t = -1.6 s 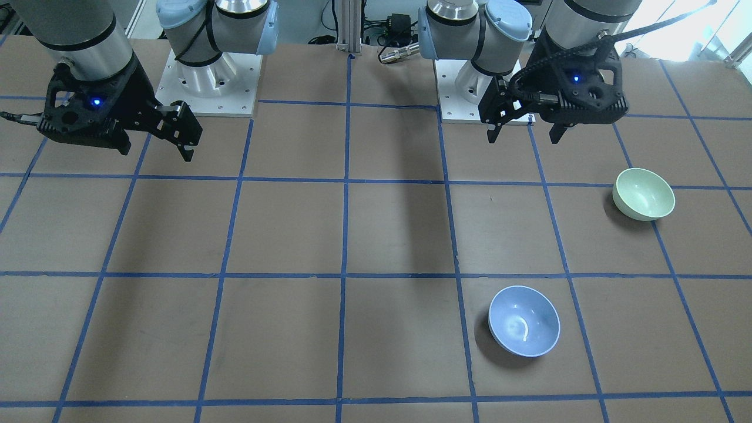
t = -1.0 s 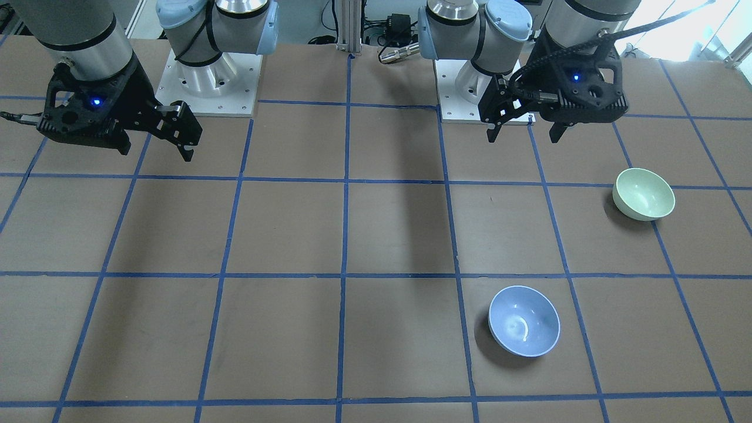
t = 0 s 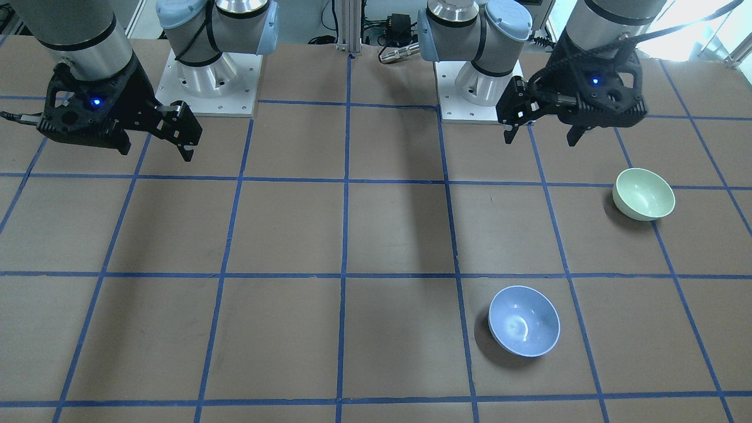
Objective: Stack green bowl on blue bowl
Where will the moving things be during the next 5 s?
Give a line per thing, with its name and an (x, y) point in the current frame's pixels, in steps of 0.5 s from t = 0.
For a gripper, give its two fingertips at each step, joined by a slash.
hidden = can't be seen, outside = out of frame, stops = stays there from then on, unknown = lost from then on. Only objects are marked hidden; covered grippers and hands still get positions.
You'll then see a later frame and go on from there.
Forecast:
robot's left gripper: (567, 144)/(509, 142) (627, 154)/(575, 157) (678, 163)/(634, 169) (698, 169)/(659, 172) (701, 180)/(667, 180) (693, 190)/(662, 187) (678, 195)/(649, 192) (671, 196)/(643, 193) (666, 199)/(639, 196) (659, 200)/(639, 198) (650, 201)/(643, 200)

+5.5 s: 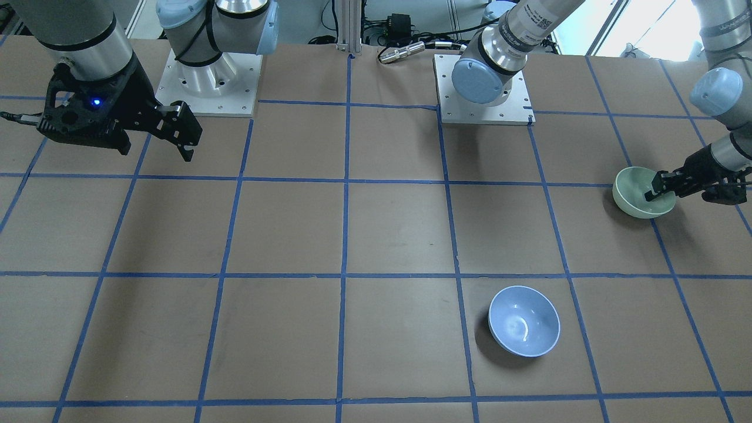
green bowl: (645, 193) (650, 190) (655, 188) (654, 197) (648, 216) (631, 242) (593, 281) (567, 304) (555, 307) (543, 309) (544, 311)
robot's left gripper: (651, 200)/(645, 199) (651, 199)/(647, 198) (660, 196)/(657, 195) (678, 195)/(675, 195) (682, 211)/(679, 210) (638, 244)/(635, 244) (597, 282)/(594, 283) (576, 303)/(574, 303) (561, 307)/(559, 307) stops

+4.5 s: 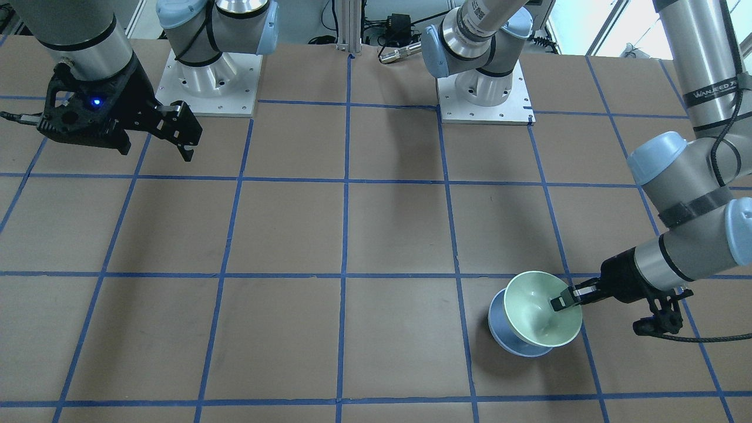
green bowl: (543, 309) (544, 311) (546, 313) (543, 316) (536, 318) (530, 317) stops
robot's left gripper: (555, 306)/(553, 306) (557, 306)/(554, 306) (560, 309)/(557, 309) (559, 312)/(557, 312) (563, 311)/(552, 313) (581, 305)/(550, 313) (586, 283)/(544, 291) (583, 228)/(527, 233) (558, 165)/(500, 168) (552, 149)/(495, 152) (552, 147)/(495, 150)

